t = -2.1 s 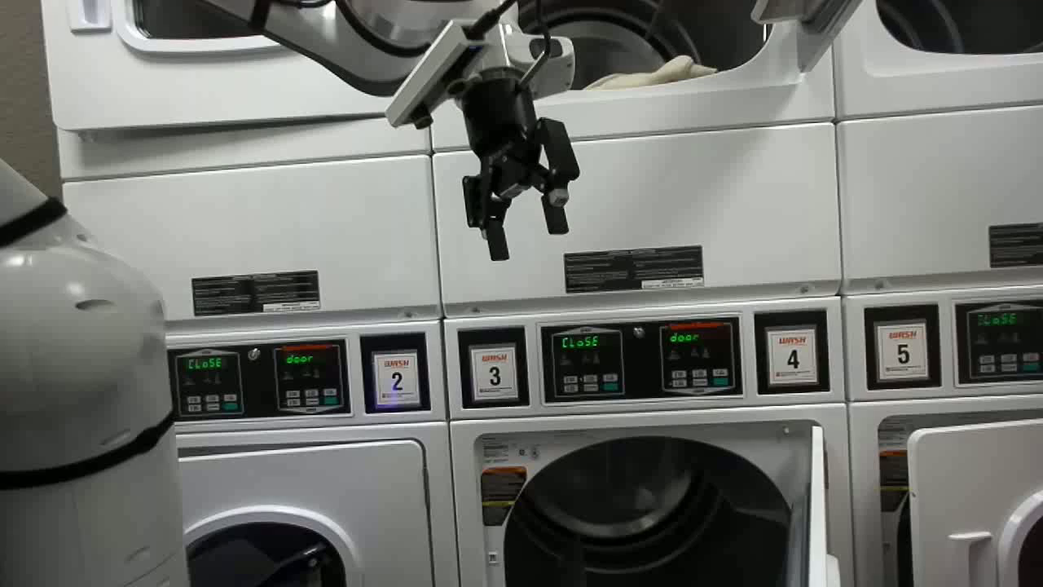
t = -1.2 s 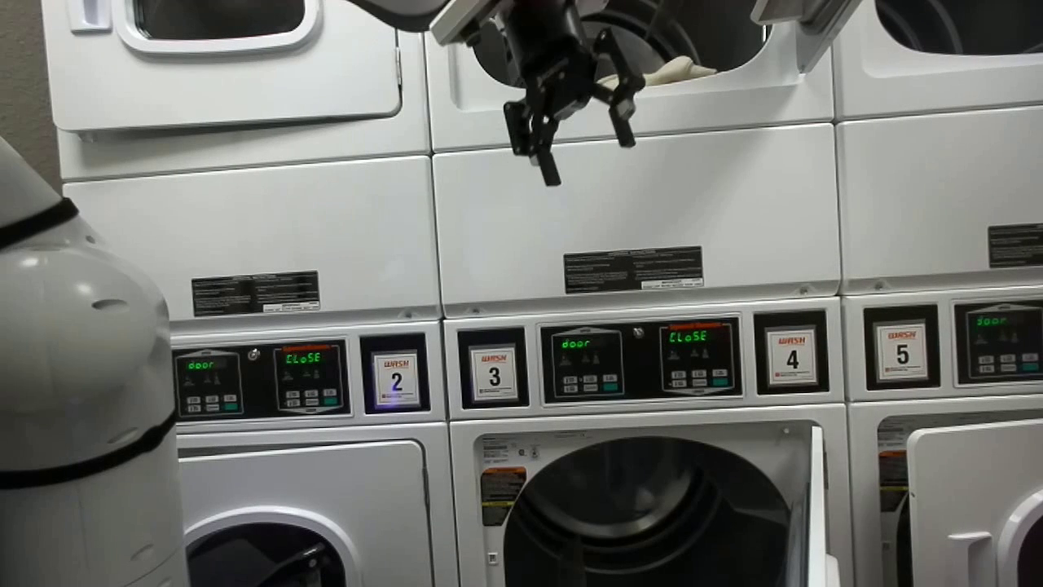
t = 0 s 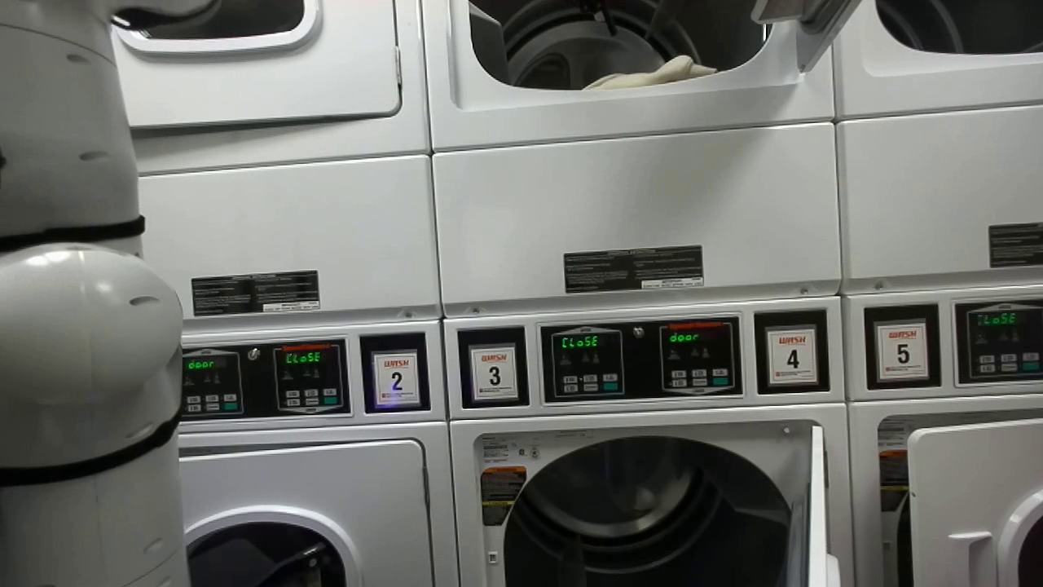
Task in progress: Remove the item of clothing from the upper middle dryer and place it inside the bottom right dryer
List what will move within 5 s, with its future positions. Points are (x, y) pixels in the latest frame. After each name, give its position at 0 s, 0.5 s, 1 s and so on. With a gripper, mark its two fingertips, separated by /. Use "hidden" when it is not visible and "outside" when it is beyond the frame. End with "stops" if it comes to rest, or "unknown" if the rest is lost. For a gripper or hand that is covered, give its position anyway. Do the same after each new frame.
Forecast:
gripper: outside/(617, 33) outside/(621, 35) (676, 26)/(622, 55) (665, 53)/(616, 75) (658, 63)/(611, 80) (659, 89)/(624, 99) (648, 94)/(640, 96) (642, 93)/(637, 94) (637, 51)/(632, 53) (624, 28)/(618, 30) (644, 65)/(637, 66)

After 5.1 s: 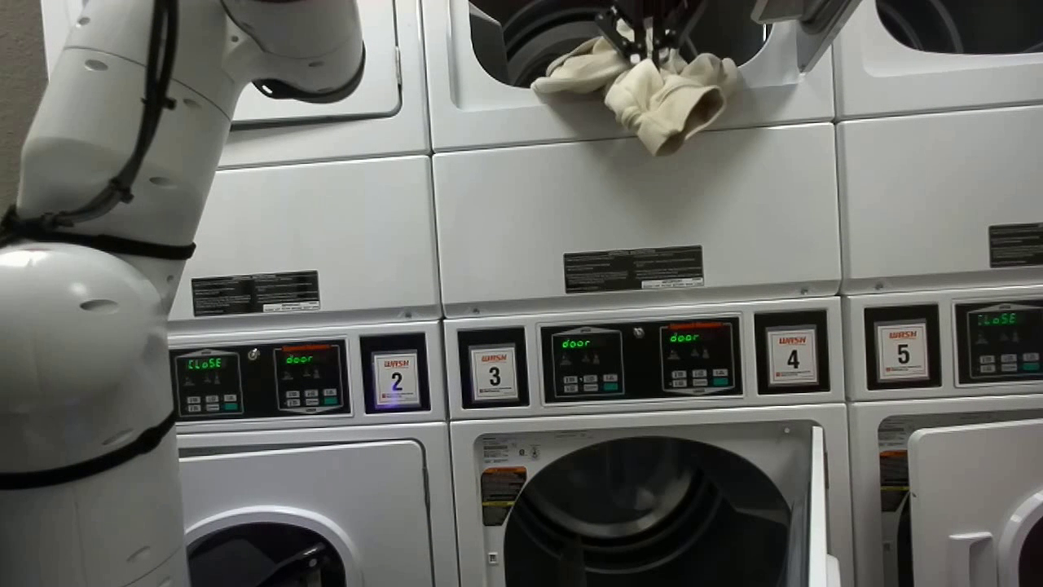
cream sweatshirt: (645, 91) (660, 177) (667, 306) (664, 488) (664, 509) (669, 501) (678, 513) (689, 540) (699, 566) (706, 561) (715, 556)
white dryer door: (813, 20) (822, 21) (831, 22) stops
gripper: (655, 85)/(648, 86) (689, 168)/(682, 170) (695, 268)/(687, 269) (658, 363)/(651, 363) (651, 406)/(645, 406) (659, 375)/(653, 376) (661, 369)/(654, 369) (663, 468)/(657, 468) (697, 532)/(692, 532) (701, 517)/(697, 518) (718, 507)/(714, 510)

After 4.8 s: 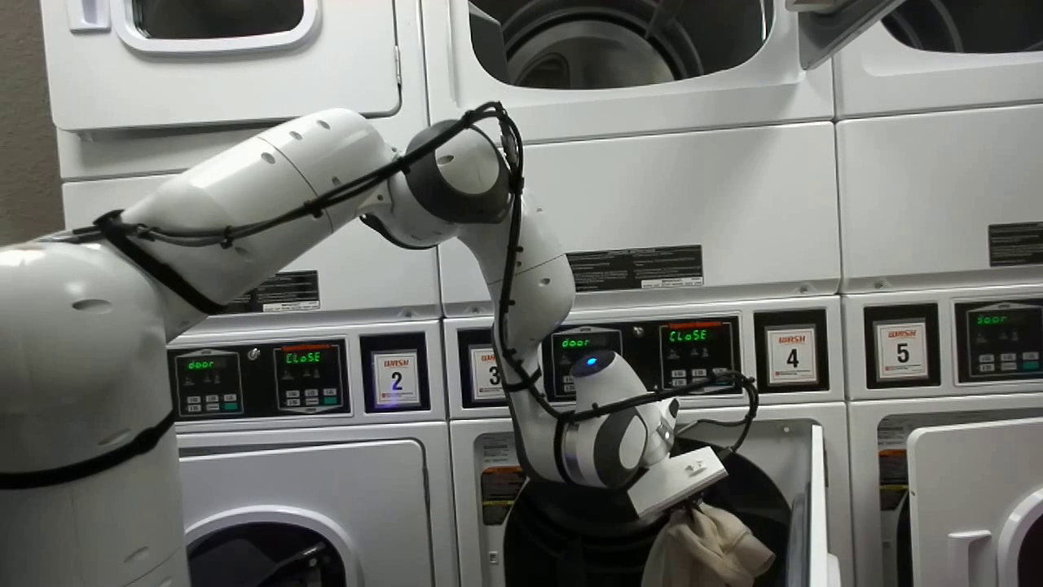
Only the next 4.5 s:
cream sweatshirt: (704, 554) (732, 557) hidden hidden hidden hidden hidden hidden hidden hidden
gripper: (698, 510)/(695, 512) (743, 506)/(739, 511) (788, 455)/(768, 485) (773, 448)/(735, 483) (726, 428)/(673, 446) (702, 350)/(637, 354) (692, 289)/(624, 296) (665, 232)/(603, 245) (657, 189)/(596, 204) (659, 185)/(598, 199)

